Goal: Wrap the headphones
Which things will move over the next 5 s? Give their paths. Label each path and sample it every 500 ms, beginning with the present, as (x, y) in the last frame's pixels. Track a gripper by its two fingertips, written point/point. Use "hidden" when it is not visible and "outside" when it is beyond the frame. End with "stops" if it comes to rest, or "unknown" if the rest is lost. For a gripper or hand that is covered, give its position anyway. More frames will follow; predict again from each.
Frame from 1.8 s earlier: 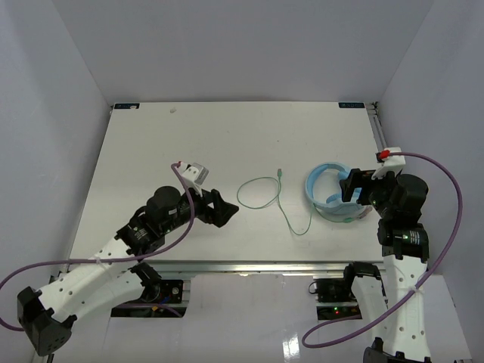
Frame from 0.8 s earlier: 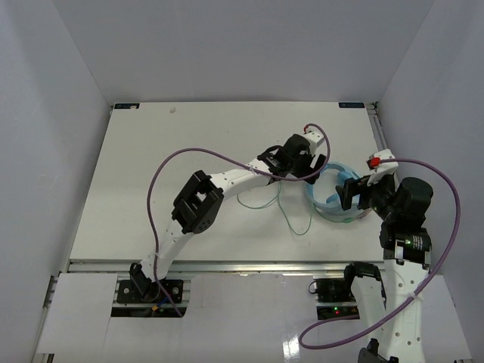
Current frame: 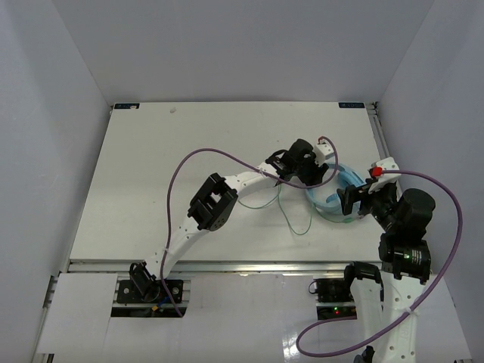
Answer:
light blue headphones: (335, 193) (324, 197) (269, 159) (242, 136) (240, 127) (241, 94) (238, 72) (234, 56) (241, 81) (248, 147) (253, 173)
green headphone cable: (286, 205) (285, 208) (273, 195) (267, 188) (265, 186) (264, 165) (262, 153) (259, 148) (260, 164) (294, 177) (302, 171)
robot's left gripper: (314, 174)/(321, 182) (307, 174)/(309, 177) (213, 117)/(217, 117) (197, 136)/(201, 136) (196, 129)/(201, 128) (198, 96)/(202, 94) (197, 75)/(201, 73) (188, 66)/(192, 63) (197, 82)/(202, 81) (216, 139)/(220, 141) (229, 146)/(233, 148)
robot's right gripper: (338, 189)/(365, 179) (338, 189)/(365, 179) (326, 185)/(347, 171) (294, 165)/(300, 151) (268, 178)/(267, 152) (245, 185)/(241, 170) (230, 175)/(228, 168) (233, 200)/(232, 196) (269, 165)/(269, 163) (324, 126)/(325, 125) (325, 118)/(325, 117)

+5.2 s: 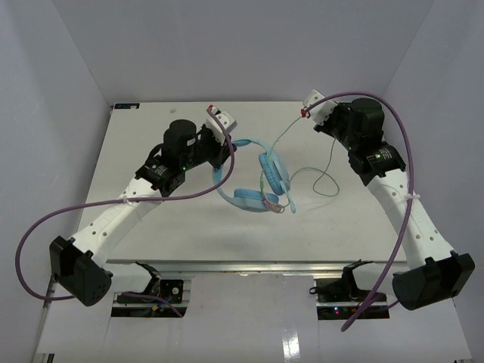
light blue headphones: (254, 177) (262, 175) (271, 156) (279, 110) (269, 78) (250, 60) (247, 85) (247, 162) (257, 185) (262, 178) (270, 152)
green headphone cable: (301, 166) (300, 166) (299, 167) (287, 147) (272, 133) (257, 106) (260, 131) (273, 177) (278, 186) (280, 174) (276, 153)
robot's left gripper: (233, 145)/(236, 148) (240, 150)/(242, 153) (252, 124)/(255, 127) (252, 85)/(255, 87) (218, 62)/(223, 61) (197, 53)/(202, 52) (205, 85)/(210, 85) (219, 144)/(223, 146) (237, 161)/(240, 163) (242, 150)/(244, 152) (250, 125)/(253, 127)
robot's right gripper: (328, 111)/(329, 110) (309, 107)/(309, 107) (269, 150)/(269, 149) (248, 157)/(247, 157) (248, 180)/(246, 180) (250, 210)/(247, 206) (247, 167)/(247, 165) (292, 143)/(292, 142) (292, 131)/(292, 130) (286, 138)/(287, 137) (257, 161)/(258, 158)

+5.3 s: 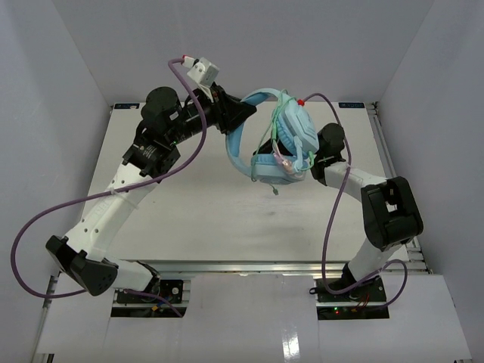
light blue headphones: (275, 138) (269, 105) (257, 74) (251, 125) (256, 179) (261, 203) (261, 196) (259, 193) (259, 198) (260, 191) (257, 178)
green headphone cable: (275, 141) (269, 120) (259, 96) (256, 131) (261, 180) (263, 201) (264, 194) (265, 192) (264, 197) (266, 187) (263, 173)
robot's left gripper: (252, 104)/(255, 106) (229, 77)/(234, 77) (209, 61)/(214, 60) (215, 112)/(220, 113) (237, 159)/(240, 161) (247, 174)/(250, 176) (244, 168)/(246, 171) (239, 168)/(242, 170) (245, 173)/(248, 175) (247, 168)/(249, 170) (242, 160)/(245, 161)
robot's right gripper: (253, 157)/(252, 154) (248, 196)/(246, 191) (248, 198)/(248, 197) (256, 163)/(256, 162) (281, 154)/(281, 154) (283, 157)/(285, 149) (291, 158)/(295, 144) (294, 164)/(300, 147) (288, 173)/(295, 151) (296, 175)/(305, 151) (300, 176)/(311, 152)

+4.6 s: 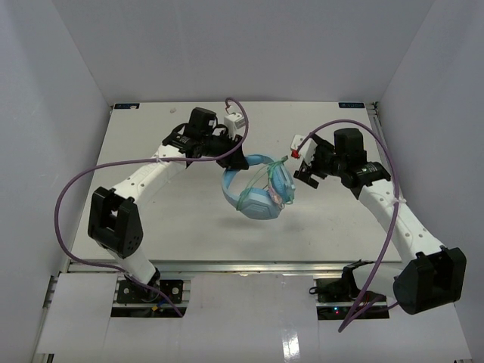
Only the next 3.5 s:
light blue headphones: (260, 188) (255, 175) (242, 163) stops
green headphone cable: (266, 183) (262, 169) (248, 158) (244, 157) (250, 157) stops
robot's left gripper: (247, 166)/(249, 167) (240, 157)/(242, 158) (218, 152)/(221, 153) (207, 152)/(224, 152) (205, 136)/(225, 137) (209, 136)/(227, 140) (183, 153)/(203, 166) (184, 169)/(203, 179)
robot's right gripper: (297, 175)/(307, 151) (301, 179)/(311, 155) (300, 196)/(311, 172) (301, 197)/(315, 174) (304, 196)/(320, 176) (309, 194)/(327, 177) (317, 187)/(340, 176) (321, 185)/(345, 176)

